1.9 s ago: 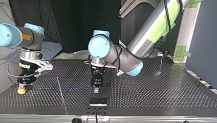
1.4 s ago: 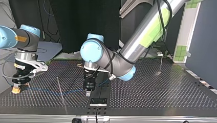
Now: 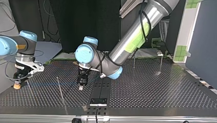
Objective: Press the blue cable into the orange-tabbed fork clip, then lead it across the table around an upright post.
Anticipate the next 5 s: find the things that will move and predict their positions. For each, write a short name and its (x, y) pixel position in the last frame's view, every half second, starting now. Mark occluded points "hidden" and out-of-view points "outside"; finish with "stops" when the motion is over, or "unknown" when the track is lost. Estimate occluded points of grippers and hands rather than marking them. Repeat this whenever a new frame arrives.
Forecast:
blue cable: (58, 84) (59, 84) (59, 84) (59, 87) stops
robot's left gripper: (81, 89) (82, 88) (82, 88) (83, 88) (82, 87) (82, 84) stops

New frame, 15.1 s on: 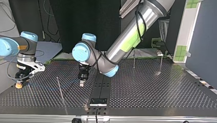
robot's right gripper: (22, 84) (22, 84) (22, 84) (22, 83) (23, 83) (26, 82) stops

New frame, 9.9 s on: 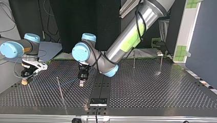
blue cable: (61, 86) (63, 84) (62, 84) (62, 86) (63, 90) (67, 91) (70, 87) (71, 86) (71, 87) (71, 86) (72, 83)
robot's left gripper: (82, 83) (82, 83) (80, 79) (78, 79) (83, 88) (84, 92) (89, 81) stops
robot's right gripper: (27, 81) (33, 77) (33, 77) (33, 77) (32, 84) (39, 83) (47, 76) (54, 68) (57, 64) (59, 58) (59, 53)

